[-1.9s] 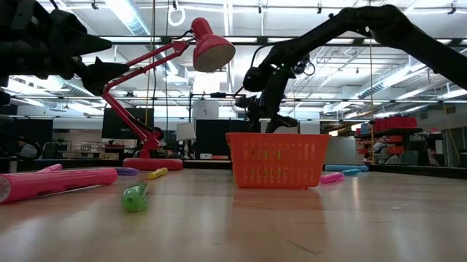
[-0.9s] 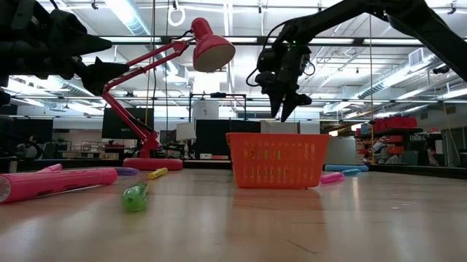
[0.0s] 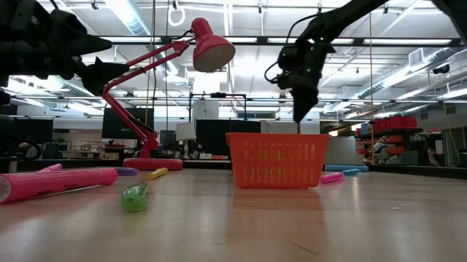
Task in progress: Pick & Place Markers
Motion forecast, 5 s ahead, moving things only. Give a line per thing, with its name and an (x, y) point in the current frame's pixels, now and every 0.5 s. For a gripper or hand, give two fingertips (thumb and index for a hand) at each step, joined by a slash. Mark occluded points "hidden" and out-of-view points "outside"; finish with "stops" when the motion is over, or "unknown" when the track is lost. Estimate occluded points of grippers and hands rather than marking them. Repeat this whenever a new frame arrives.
light blue marker: (347, 168) (347, 168) (347, 168) (347, 168) (347, 168) (347, 168) (347, 168) (347, 168) (350, 168) (352, 167) (353, 155)
robot's right gripper: (294, 120)/(297, 122) (331, 132)/(331, 132) (338, 137)/(337, 136) (340, 142)/(340, 140) (345, 158)/(345, 157) (347, 166)/(348, 165) (346, 165)/(347, 164) (342, 168)/(344, 166) (346, 171)/(347, 171) (351, 171)/(351, 170) (350, 156)/(350, 156)

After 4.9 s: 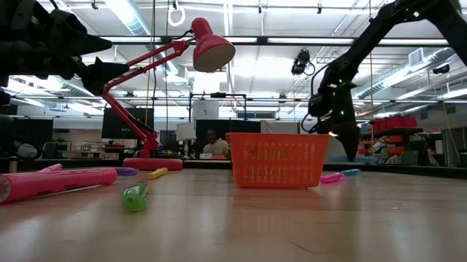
light blue marker: (352, 159) (355, 138) (352, 135) (349, 132) (341, 129) (324, 127) (307, 123) (290, 116) (275, 113) (258, 121) (248, 130)
robot's right gripper: (351, 161)/(351, 161) (355, 140)/(355, 140) (360, 133)/(359, 133) (354, 132)/(353, 132) (344, 131)/(342, 131) (327, 129)/(323, 129) (309, 125)/(305, 125) (294, 121)/(290, 120) (274, 115)/(270, 114) (256, 121)/(253, 119) (246, 133)/(243, 130)

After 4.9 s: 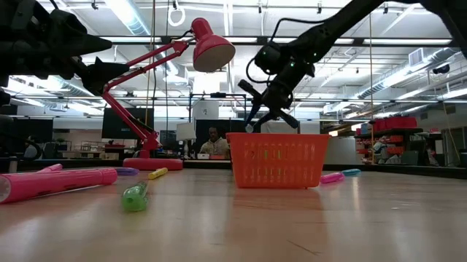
light blue marker: (250, 129) (240, 133) hidden hidden hidden hidden hidden hidden hidden hidden hidden
human hand: outside outside outside (412, 17)/(391, 14) (401, 17)/(371, 12) outside outside outside outside outside outside
robot's right gripper: (249, 130)/(246, 128) (234, 130)/(232, 128) (243, 139)/(240, 137) (245, 148)/(243, 146) (247, 150)/(240, 146) (250, 150)/(242, 145) (261, 134)/(253, 128) (268, 120)/(261, 113) (269, 98)/(264, 91) (265, 86)/(265, 84) (302, 103)/(301, 106)

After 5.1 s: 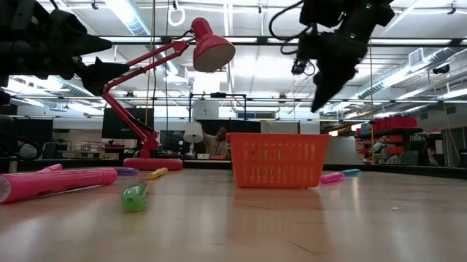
robot's right gripper: (314, 107)/(312, 111) (362, 120)/(356, 123) (360, 124)/(352, 126) (349, 137)/(339, 136) (346, 145)/(345, 145) (332, 143)/(343, 145) (333, 144)/(346, 145) (340, 156)/(352, 157) (344, 170)/(355, 171) (346, 176)/(355, 177) (352, 172)/(354, 172)

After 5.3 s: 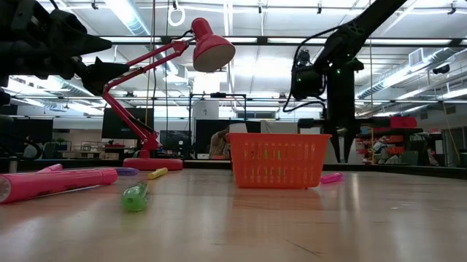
teal marker: (342, 160) (337, 140) (331, 123) (319, 120) (292, 118) (275, 117) hidden hidden hidden hidden hidden
robot's right gripper: (340, 162)/(343, 162) (333, 141)/(335, 141) (330, 121)/(332, 121) (320, 120)/(322, 120) (287, 118)/(289, 118) (273, 117)/(275, 117) (262, 139)/(264, 139) (264, 160)/(266, 160) (259, 161)/(271, 160) (255, 145)/(270, 146) (262, 129)/(277, 130)

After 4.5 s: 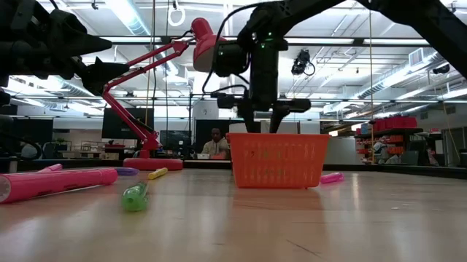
pink marker: (332, 178) (332, 178) (332, 178) (332, 178) (332, 178) (332, 178) (332, 178) (332, 178) (346, 171) (360, 157) (363, 132)
robot's right gripper: (255, 145)/(270, 146) (262, 129)/(277, 130) (289, 124)/(305, 125) (310, 130)/(329, 130) (315, 141)/(334, 142) (324, 158)/(345, 159) (326, 170)/(346, 172) (324, 180)/(343, 182) (338, 181)/(341, 181) (356, 159)/(361, 158) (358, 133)/(363, 133)

